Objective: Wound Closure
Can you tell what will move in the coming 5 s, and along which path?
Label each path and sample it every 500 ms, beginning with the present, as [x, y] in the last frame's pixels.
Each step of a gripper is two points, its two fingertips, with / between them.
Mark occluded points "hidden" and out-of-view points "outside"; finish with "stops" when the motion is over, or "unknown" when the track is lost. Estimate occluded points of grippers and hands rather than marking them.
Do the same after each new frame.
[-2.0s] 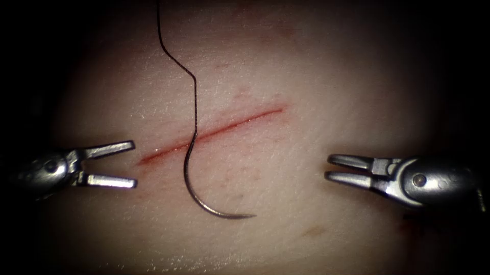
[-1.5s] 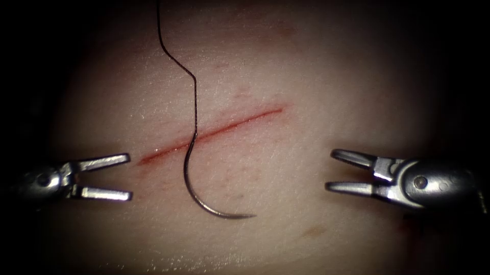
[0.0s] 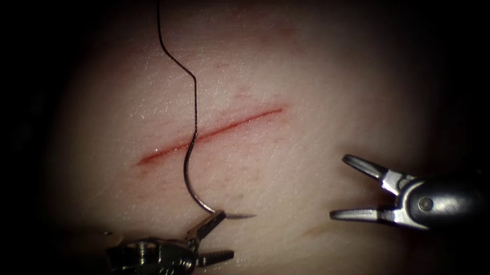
curved suture needle: [201, 191] [200, 193] [198, 195] [196, 197] [188, 196] [187, 192] [195, 195] [201, 196] [204, 195] [201, 195] [209, 194]
left gripper: [224, 214]/[234, 254] [228, 211]/[236, 241] [233, 208]/[238, 227] [236, 208]/[238, 218] [230, 216]/[230, 228] [226, 221]/[226, 236] [231, 232]/[230, 248] [235, 239]/[232, 254] [236, 241]/[233, 256] [233, 243]/[228, 258] [233, 215]/[208, 272]
right gripper: [343, 158]/[330, 215] [341, 161]/[328, 218] [340, 164]/[327, 220] [338, 166]/[325, 222] [336, 163]/[324, 218] [309, 139]/[295, 191] [258, 113]/[248, 160] [226, 106]/[219, 151] [207, 113]/[204, 156] [191, 135]/[190, 156] [199, 136]/[198, 151]

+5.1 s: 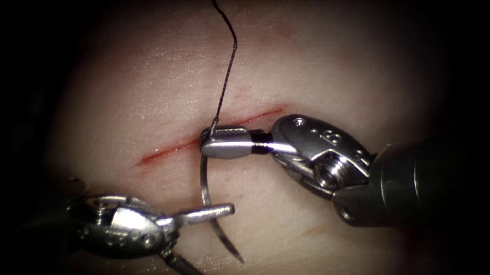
curved suture needle: [211, 194] [219, 181] [226, 168] [227, 166] [226, 151] [225, 148] [227, 151] [229, 153] [226, 157] [227, 160] [232, 168]
left gripper: [234, 208]/[204, 274] [237, 194]/[219, 249] [241, 181]/[234, 222] [244, 186]/[242, 201] [243, 178]/[240, 193] [242, 175]/[239, 189] [244, 177]/[242, 191] [247, 176]/[245, 189] [244, 178]/[242, 191] [239, 174]/[235, 201] [200, 180]/[197, 218]
right gripper: [201, 135]/[201, 150] [212, 129]/[211, 140] [222, 122]/[220, 130] [224, 124]/[221, 130] [233, 116]/[222, 147] [239, 108]/[233, 136] [238, 114]/[235, 132] [226, 124]/[223, 140] [212, 129]/[210, 140] [203, 132]/[202, 139] [210, 128]/[209, 139]

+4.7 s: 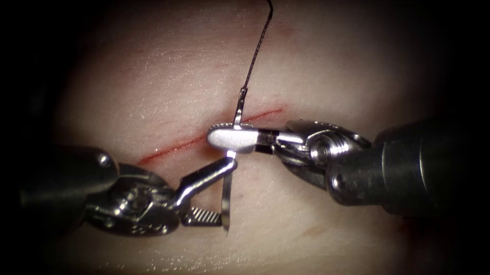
curved suture needle: [231, 160] [232, 173] [214, 157] [194, 147] [173, 136] [158, 128] [154, 129] [151, 126] [149, 118] [150, 133] [155, 159]
left gripper: [234, 161]/[223, 219] [178, 192]/[179, 217] [152, 181]/[155, 192] [157, 180]/[159, 189] [167, 171]/[170, 181] [173, 167]/[176, 176] [173, 173]/[176, 182] [173, 175]/[175, 183] [173, 176]/[175, 184] [172, 176]/[175, 185] [165, 176]/[167, 185]
right gripper: [209, 131]/[207, 138] [211, 126]/[209, 140] [189, 115]/[188, 134] [167, 105]/[167, 123] [145, 99]/[146, 116] [128, 100]/[131, 114] [124, 105]/[127, 118] [119, 101]/[123, 115] [117, 93]/[121, 108] [119, 108]/[123, 121] [127, 141]/[130, 151]

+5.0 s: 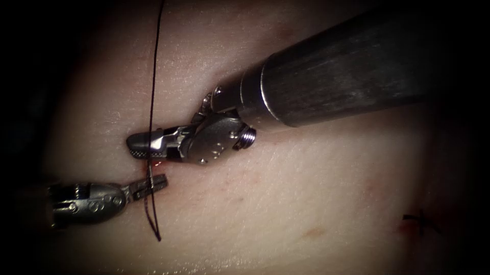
curved suture needle: [155, 159] [162, 167] [167, 168] [173, 166] [178, 159] [178, 152] [180, 140] [180, 136] [175, 142] [165, 150] [164, 157]
left gripper: [165, 176]/[167, 185] [161, 180]/[164, 189] [161, 180]/[164, 189] [161, 180]/[164, 189] [161, 180]/[164, 189] [161, 181]/[164, 190] [153, 157]/[156, 166] [154, 130]/[157, 139] [154, 120]/[157, 129] [142, 120]/[145, 129] [132, 120]/[135, 128]
right gripper: [127, 141]/[130, 151] [138, 150]/[140, 159] [145, 150]/[147, 160] [153, 147]/[154, 159] [157, 141]/[158, 154] [158, 135]/[158, 149] [160, 118]/[160, 132] [158, 113]/[159, 126] [152, 118]/[153, 131] [144, 129]/[145, 141] [144, 139]/[144, 150]

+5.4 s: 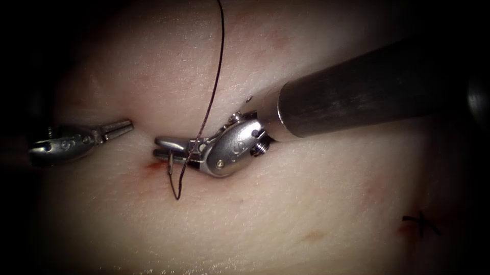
curved suture needle: [173, 160] [178, 165] [181, 142] [182, 129] [181, 125] [175, 122] [171, 114] [168, 105] [164, 104] [161, 103] [160, 101]
left gripper: [131, 121]/[133, 128] [131, 121]/[133, 128] [137, 173]/[139, 183] [173, 176]/[176, 186] [192, 172]/[195, 181] [188, 179]/[190, 188] [186, 180]/[189, 189] [185, 181]/[188, 189] [183, 180]/[186, 189] stops
right gripper: [155, 141]/[153, 153] [159, 146]/[158, 159] [162, 121]/[162, 135] [164, 112]/[163, 126] [163, 107]/[162, 121] [155, 103]/[156, 118] [153, 96]/[153, 111] [150, 89]/[150, 105] [146, 87]/[146, 102] [142, 85]/[142, 100] [141, 81]/[141, 96]

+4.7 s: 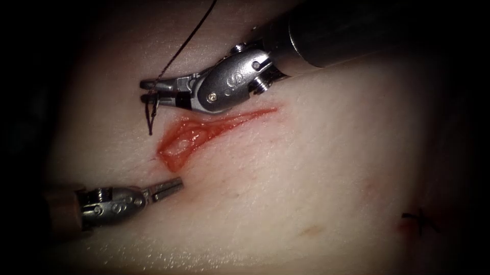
curved suture needle: [159, 102] [160, 100] [161, 97] [160, 98] [158, 107] [157, 123] [159, 135] [165, 141] [171, 146] stops
left gripper: [181, 179]/[183, 188] [181, 179]/[183, 188] [181, 180]/[183, 189] [181, 181]/[183, 190] [181, 184]/[183, 193] [181, 187]/[183, 195] stops
right gripper: [140, 84]/[141, 99] [142, 79]/[142, 94] [143, 74]/[143, 89] [141, 73]/[140, 87] [132, 73]/[131, 86] [131, 90]/[130, 101] [133, 98]/[131, 112] [139, 94]/[137, 118] [145, 90]/[142, 124] [145, 83]/[141, 122] [141, 95]/[138, 118]

